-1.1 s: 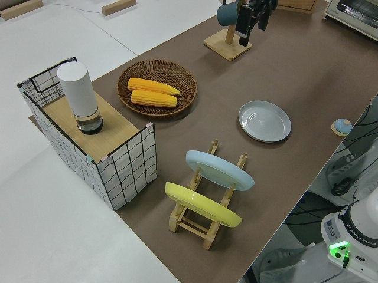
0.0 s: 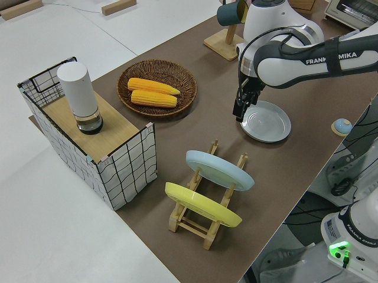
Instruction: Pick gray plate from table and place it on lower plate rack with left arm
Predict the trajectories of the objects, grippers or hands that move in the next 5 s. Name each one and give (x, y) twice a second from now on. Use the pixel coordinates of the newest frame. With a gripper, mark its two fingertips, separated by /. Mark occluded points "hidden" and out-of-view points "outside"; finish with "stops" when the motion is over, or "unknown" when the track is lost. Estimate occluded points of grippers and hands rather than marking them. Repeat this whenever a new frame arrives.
gray plate: (265, 121) (265, 121) (263, 120) (259, 117) (253, 110) (247, 109) (241, 116) (234, 132) (232, 139) (233, 142) (233, 144)
black robot gripper: (239, 121)/(253, 104) (244, 133)/(254, 118) (247, 138)/(253, 127) (247, 133)/(250, 128) (244, 122)/(246, 118) (240, 115)/(241, 112) (236, 116)/(237, 112) (234, 124)/(235, 121) (236, 125)/(238, 119) (239, 122)/(243, 112) (242, 114)/(248, 101)

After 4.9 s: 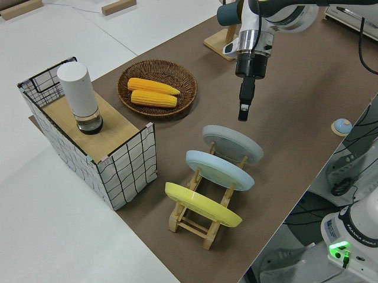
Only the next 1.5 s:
black robot gripper: (242, 120)/(246, 107) (243, 95)/(251, 82) (244, 70)/(256, 57) (245, 50)/(260, 37)

